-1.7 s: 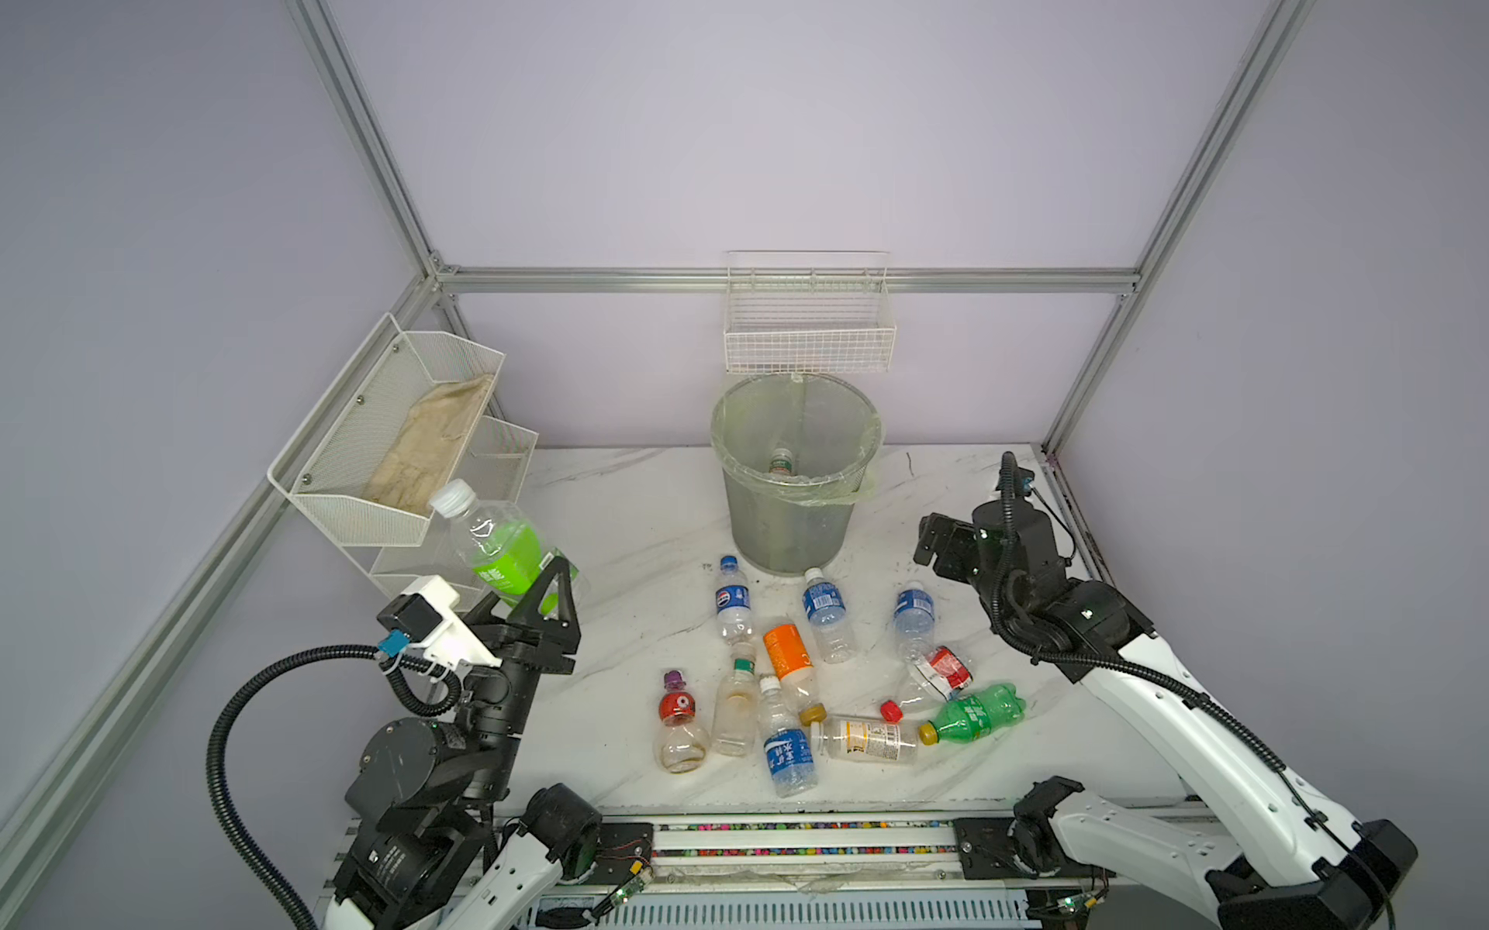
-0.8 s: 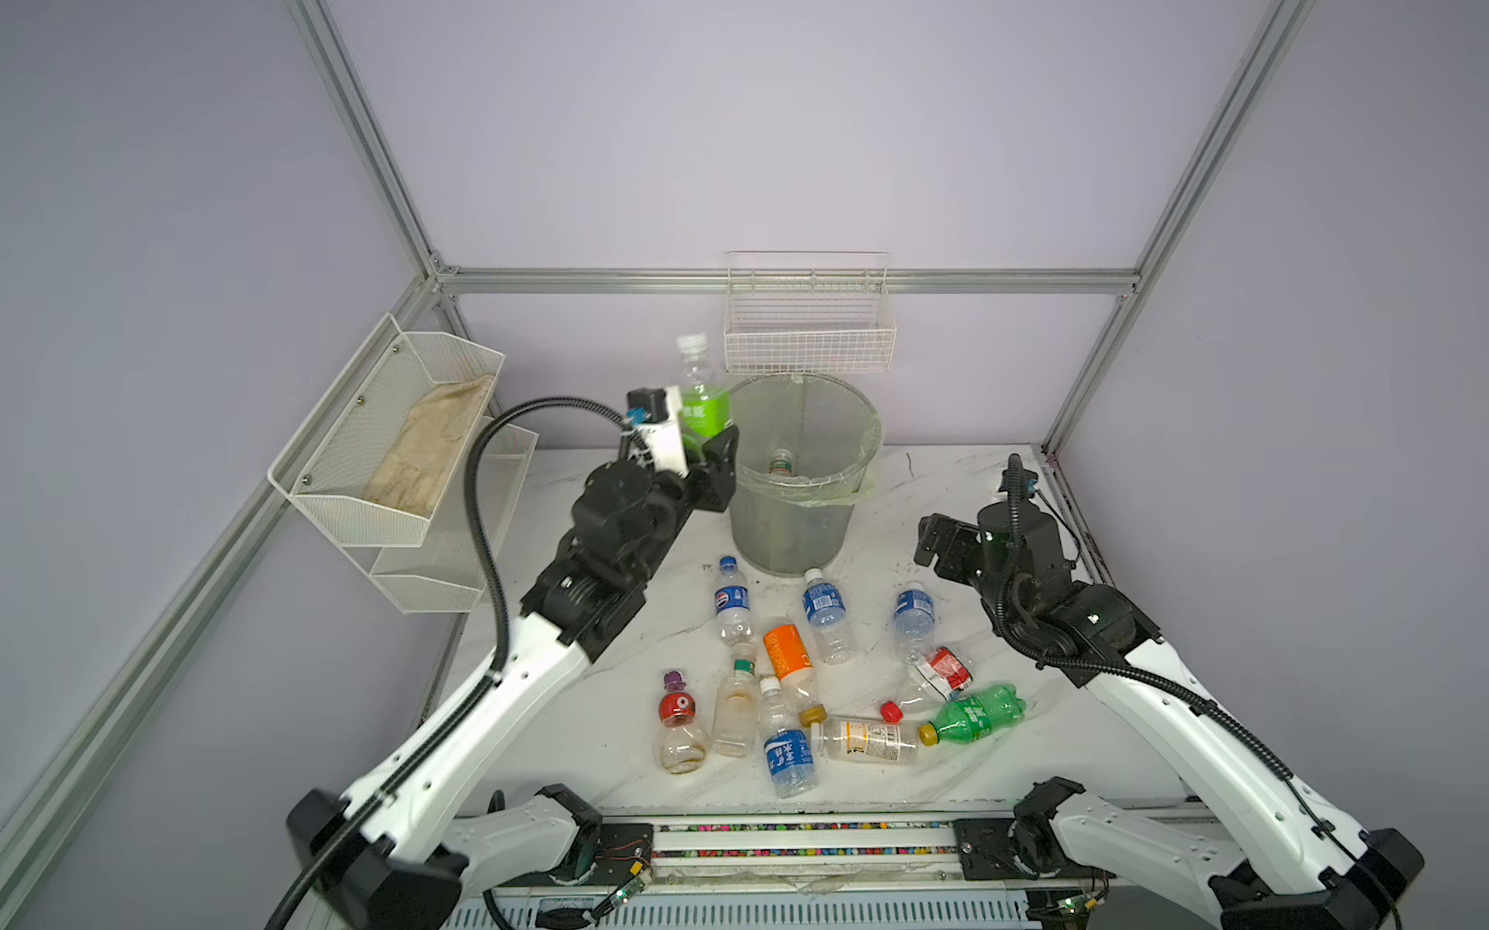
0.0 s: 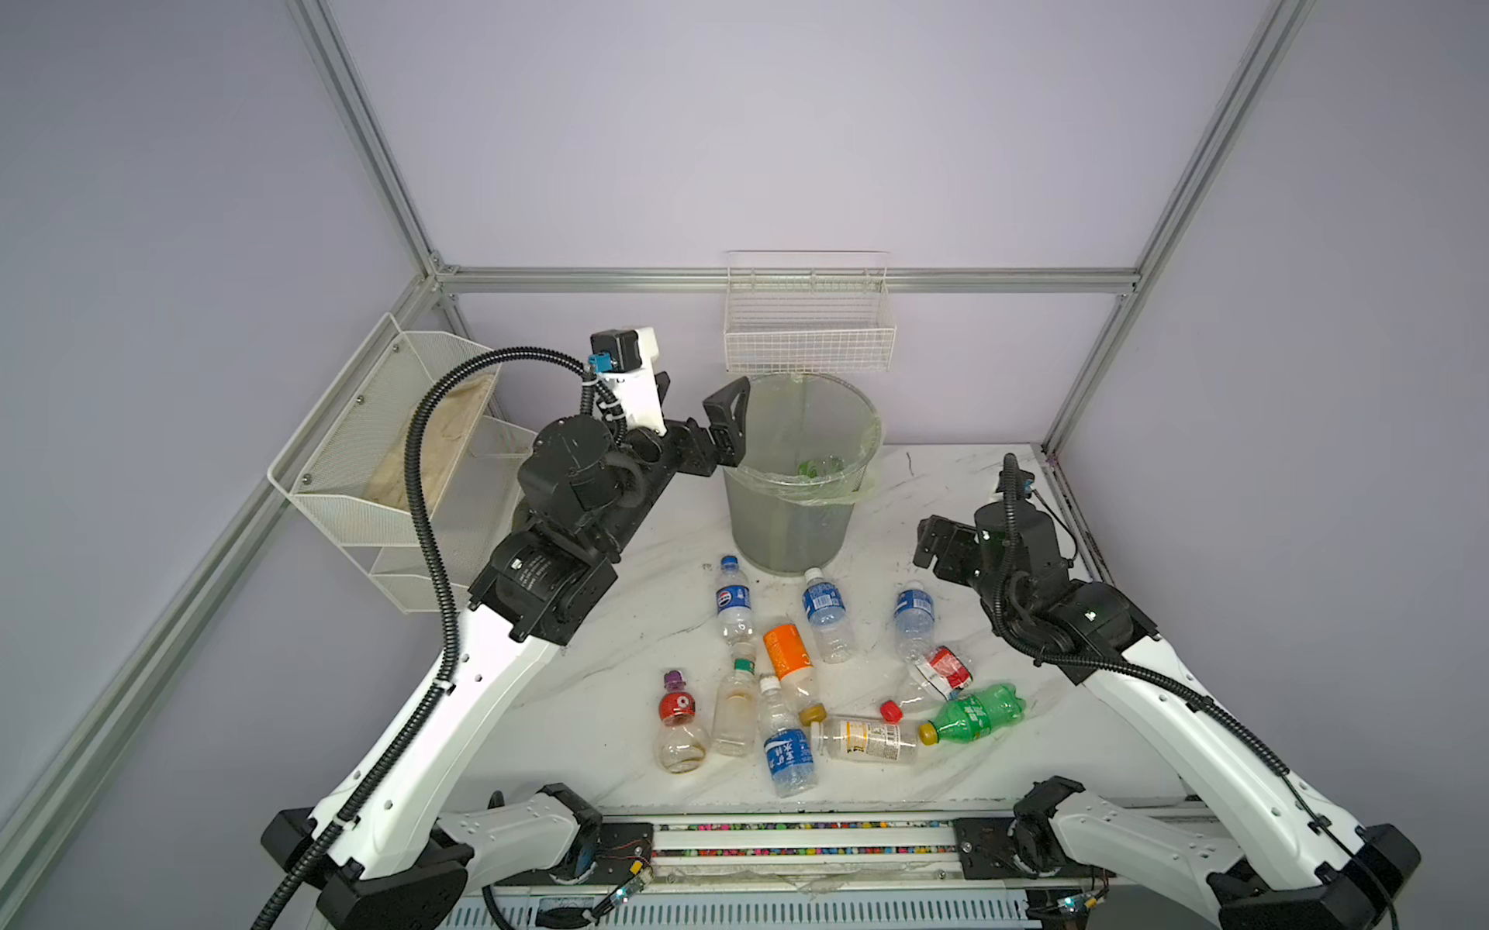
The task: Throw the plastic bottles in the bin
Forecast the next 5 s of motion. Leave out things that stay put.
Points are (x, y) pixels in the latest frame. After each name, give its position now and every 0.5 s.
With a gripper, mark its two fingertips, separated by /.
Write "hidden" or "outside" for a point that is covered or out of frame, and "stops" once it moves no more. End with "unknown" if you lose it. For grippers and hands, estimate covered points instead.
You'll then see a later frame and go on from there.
blue label bottle with white cap: (914, 621) (914, 621) (914, 621) (914, 621) (914, 621) (914, 621) (905, 628) (900, 632) (905, 610) (940, 572) (1001, 536)
green bottle with yellow cap: (972, 714) (972, 714) (972, 714) (972, 714) (972, 714) (972, 714) (972, 714) (985, 731) stops
robot's left gripper: (671, 376)/(746, 382) (655, 397)/(729, 404) (648, 427)/(720, 434) (633, 476)/(701, 479) (621, 521)/(687, 520) (607, 555)/(671, 550) (591, 580)/(655, 572) (588, 586)/(652, 576) stops
robot's right gripper: (922, 524)/(985, 543) (912, 533)/(973, 552) (901, 549)/(961, 566) (889, 572)/(948, 589) (883, 599)/(941, 612) (885, 606)/(941, 620) (884, 612)/(935, 625) (890, 610)/(925, 620) (892, 588)/(926, 599) (916, 544)/(949, 556) (1001, 513)/(1026, 520)

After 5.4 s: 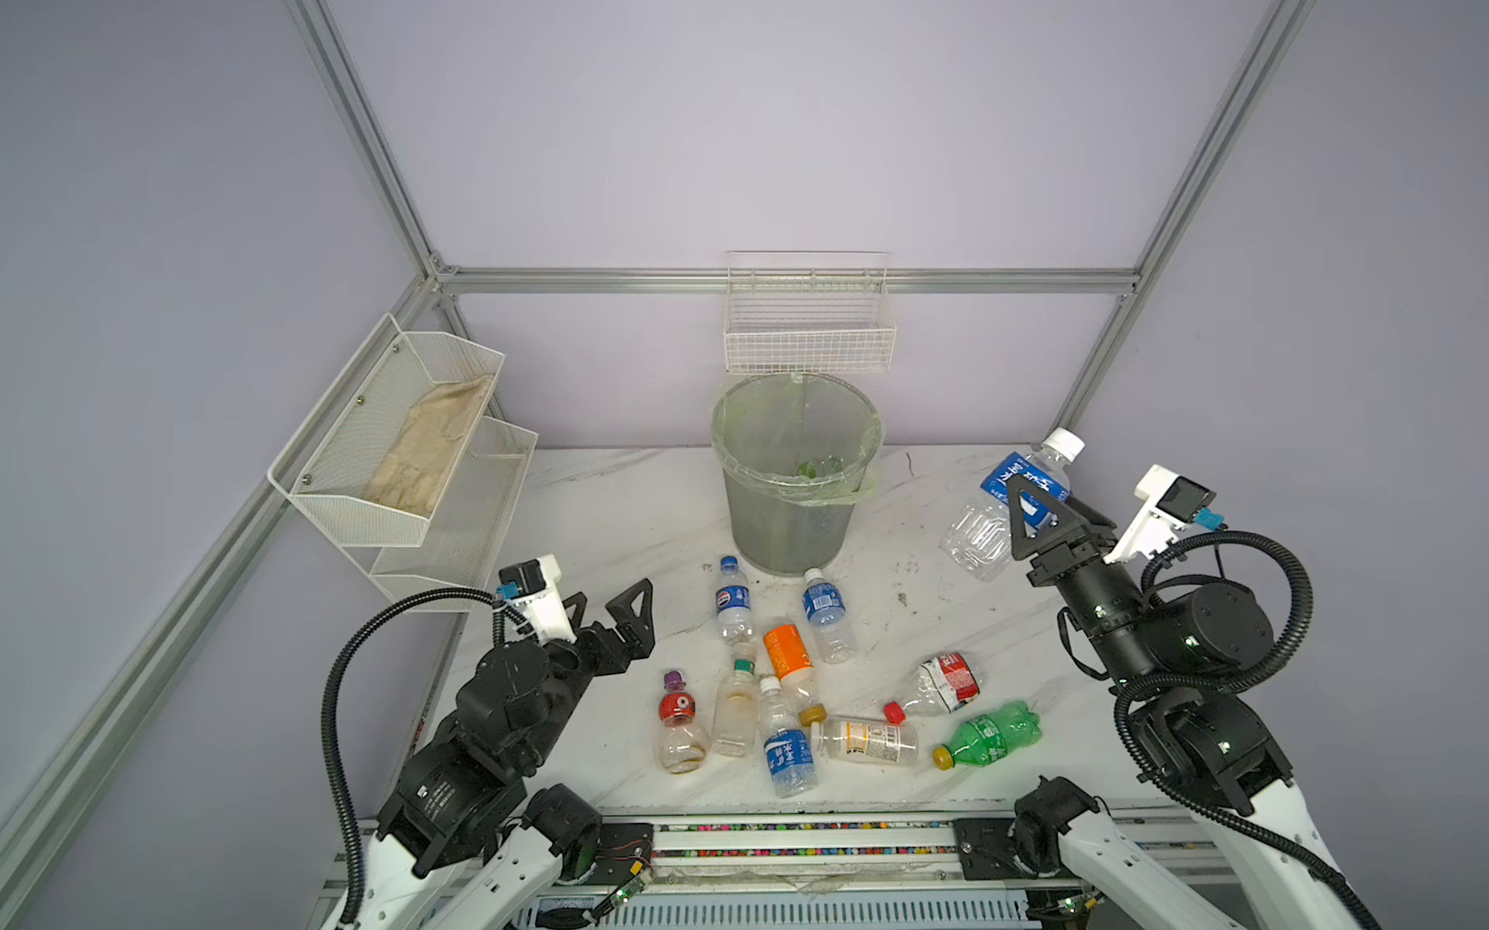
blue label bottle with white cap: (1012, 502) (940, 418) (821, 430) (784, 460) stops
robot's left gripper: (589, 594)/(651, 582) (587, 596)/(649, 584) (576, 609)/(638, 597) (573, 612)/(635, 600) (585, 610)/(649, 598) (625, 624)/(687, 611) (632, 664)/(692, 646) (637, 695)/(694, 674) (641, 719)/(696, 697) (648, 719)/(698, 699) (656, 722)/(698, 705)
robot's right gripper: (1009, 477)/(1032, 482) (951, 393)/(978, 400) (823, 392)/(874, 404) (862, 375)/(914, 387) (883, 391)/(935, 404) (881, 419)/(934, 432) (881, 434)/(935, 448) (883, 449)/(935, 463) (887, 458)/(939, 473) (887, 471)/(940, 486) (891, 476)/(944, 492)

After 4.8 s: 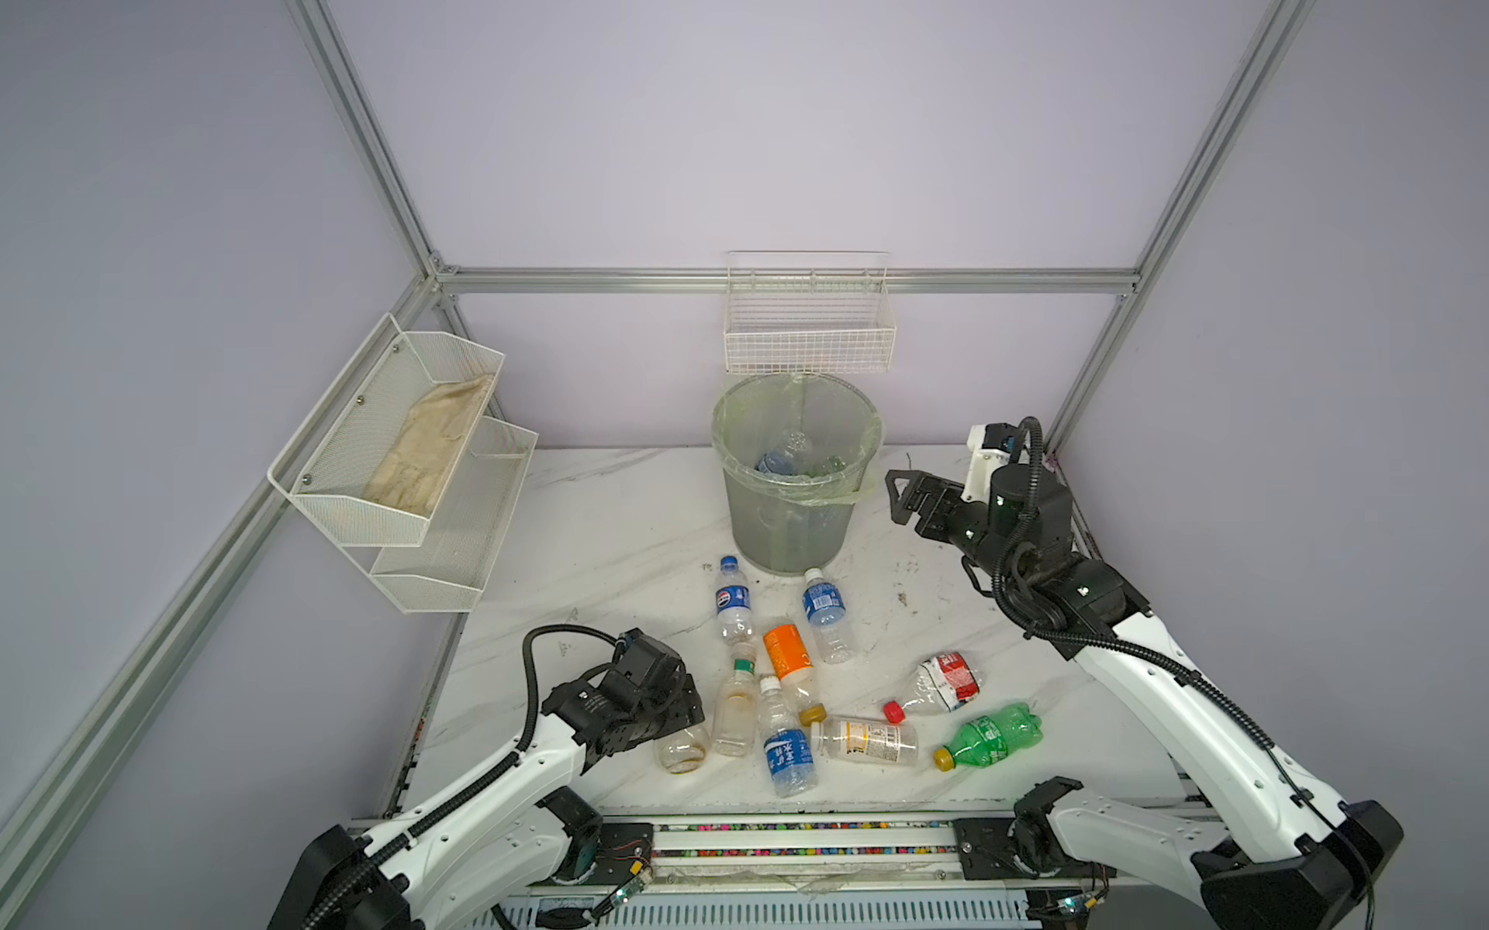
red label bottle with purple cap: (679, 723) (681, 723) (677, 716) (670, 663) (681, 569) (703, 468) (725, 367) (773, 378) (805, 455) (810, 474) (810, 474)
robot's left gripper: (652, 720)/(699, 701) (665, 717)/(694, 705) (664, 710)/(694, 699) (652, 661)/(683, 651) (653, 552)/(688, 548) (682, 434)/(721, 436) (708, 350)/(750, 359) (752, 321)/(793, 335) (744, 357)/(813, 382) (694, 308)/(780, 329) (651, 348)/(738, 368)
robot's right gripper: (888, 475)/(941, 490) (891, 478)/(944, 493) (896, 478)/(949, 494) (899, 490)/(952, 506) (902, 508)/(955, 525) (908, 529)/(960, 546) (908, 531)/(961, 548) (906, 532)/(960, 548) stops

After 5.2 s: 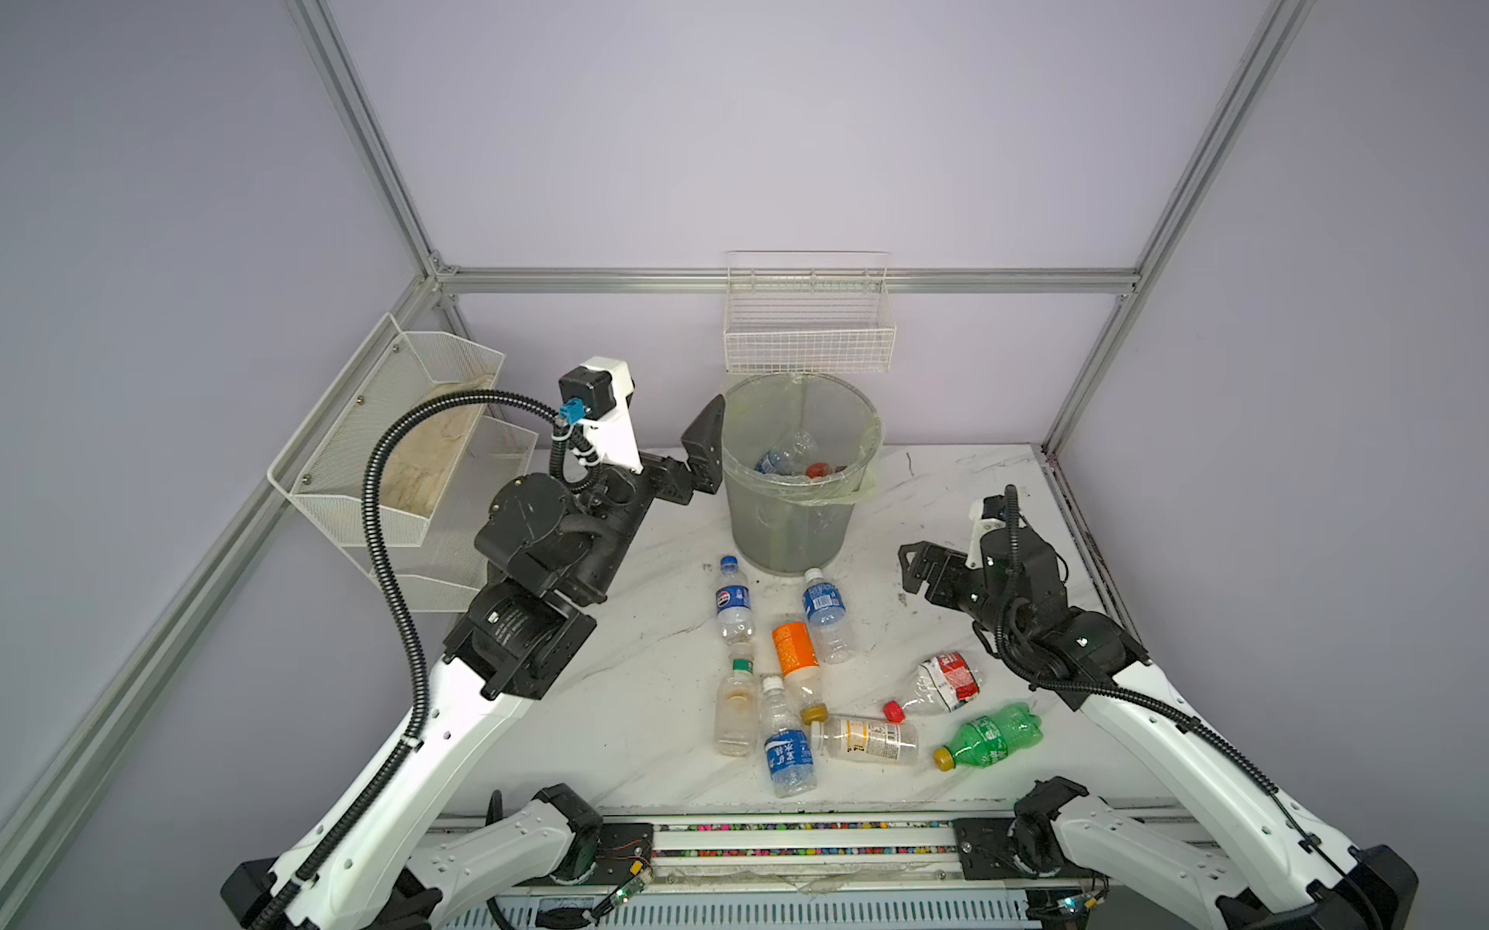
blue label bottle with white cap: (826, 616) (826, 616) (826, 616) (826, 616) (826, 616) (826, 616) (830, 616) (833, 614) (863, 569) (924, 514) (1031, 446)
robot's left gripper: (635, 380)/(720, 398) (611, 465)/(690, 475) (602, 544)/(672, 545) (609, 594)/(673, 588) (620, 632)/(678, 620) (623, 643)/(679, 629) stops
robot's right gripper: (901, 550)/(955, 566) (887, 560)/(940, 574) (865, 580)/(916, 590) (848, 589)/(894, 597) (820, 605)/(865, 609) (810, 614)/(855, 616) (812, 624)/(853, 626) (818, 625)/(850, 627) (835, 589)/(866, 592) (890, 536)/(922, 544) (985, 452)/(1017, 464)

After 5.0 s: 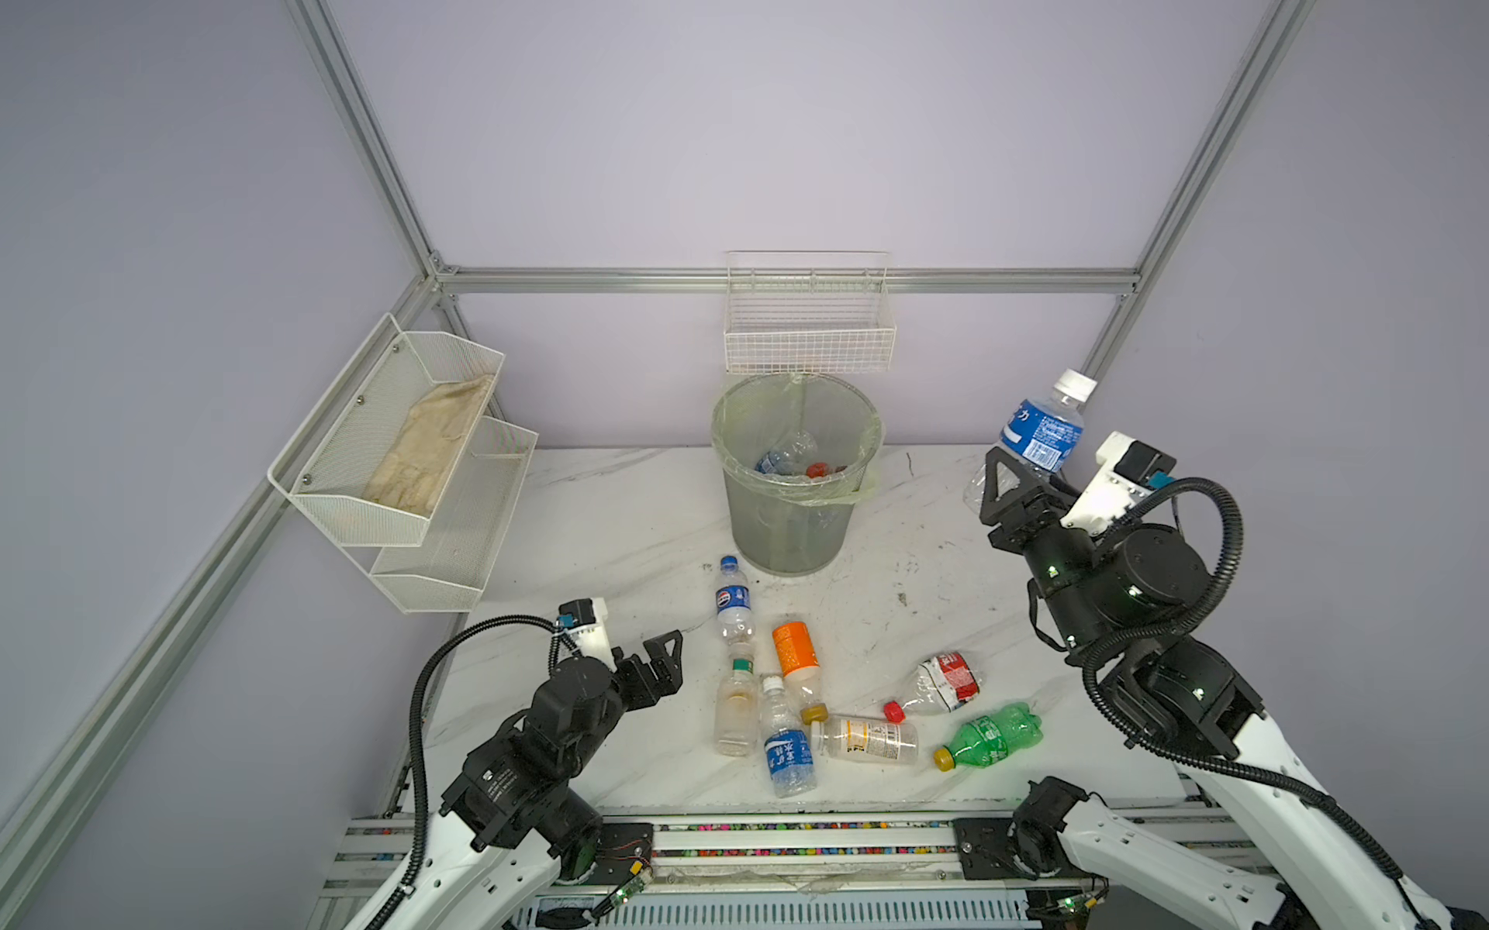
blue label bottle with white cap: (1031, 446) (856, 356) (788, 441) (775, 458) stops
robot's left gripper: (625, 650)/(680, 635) (626, 651)/(682, 636) (624, 653)/(679, 638) (627, 656)/(683, 641) (642, 665)/(700, 651) (657, 665)/(715, 653) (686, 634)/(743, 625) (706, 612)/(762, 605) (710, 610)/(762, 604) (711, 610)/(755, 604) (715, 610)/(747, 606)
robot's right gripper: (985, 452)/(1017, 464) (822, 366)/(872, 373) (833, 407)/(897, 416) (856, 415)/(921, 425) (882, 463)/(947, 475) (879, 540)/(940, 553) (865, 564)/(924, 576) (851, 602)/(907, 609) (848, 619)/(901, 625) (849, 618)/(902, 624) (895, 570)/(955, 586)

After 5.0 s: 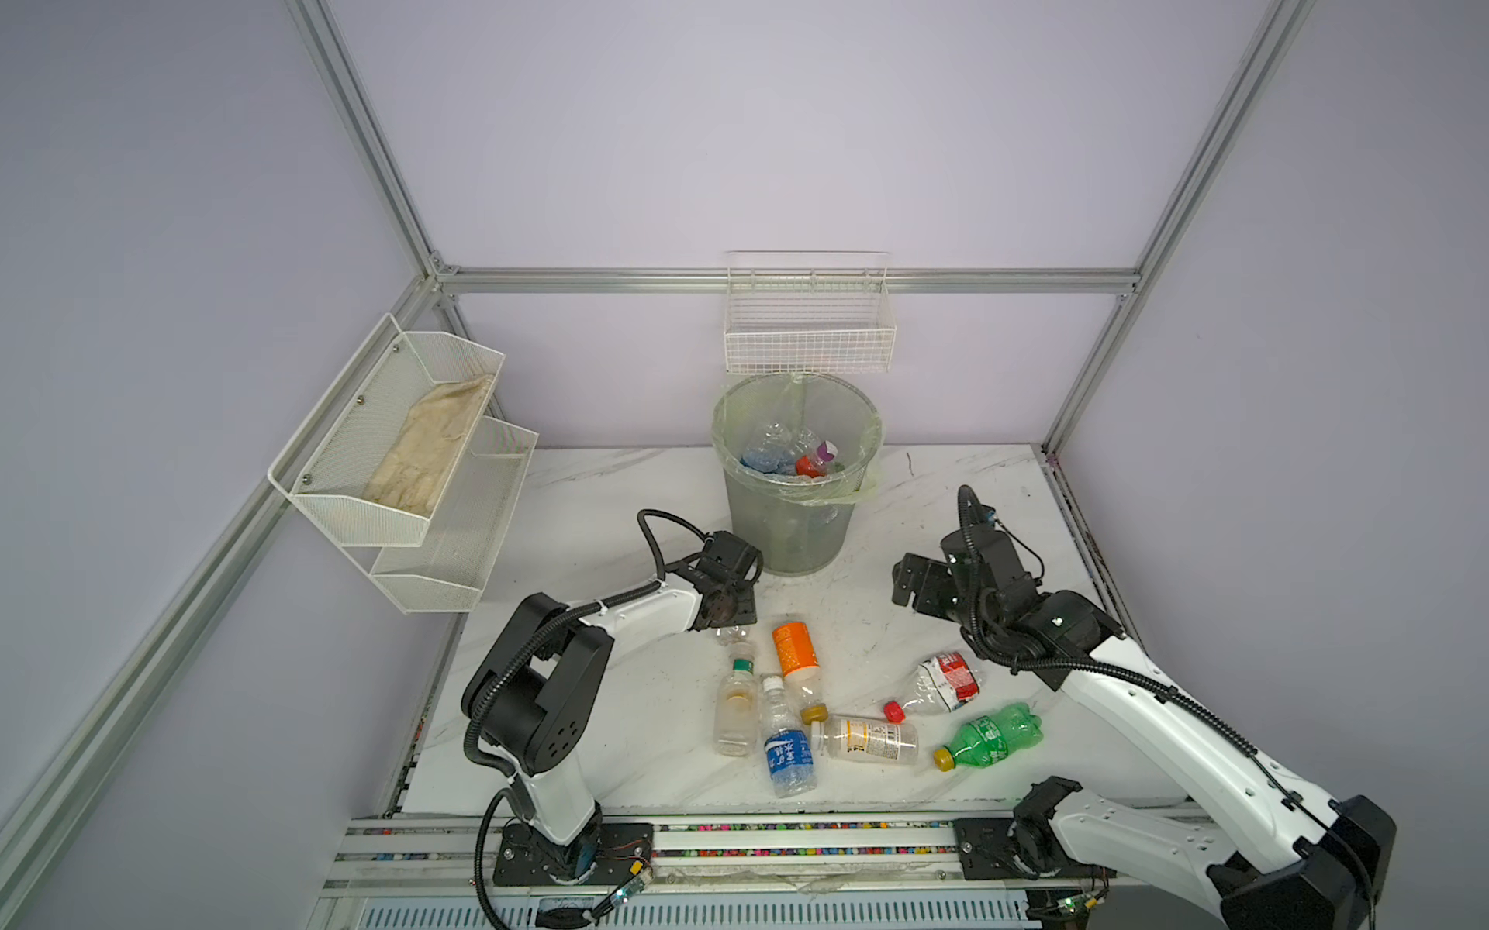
blue label bottle with blue cap: (735, 600) (731, 586) (710, 556) (684, 529) (684, 494) (690, 458) (719, 430) (746, 407) hidden hidden (786, 465)
robot's left gripper: (715, 610)/(747, 606) (716, 597)/(742, 593) (698, 571)/(724, 567) (675, 543)/(701, 540) (664, 518)/(691, 517) (683, 472)/(710, 474) (713, 442)/(739, 445) (740, 423)/(766, 427) (775, 393)/(801, 399) (785, 401)/(849, 415) (738, 346)/(815, 358)

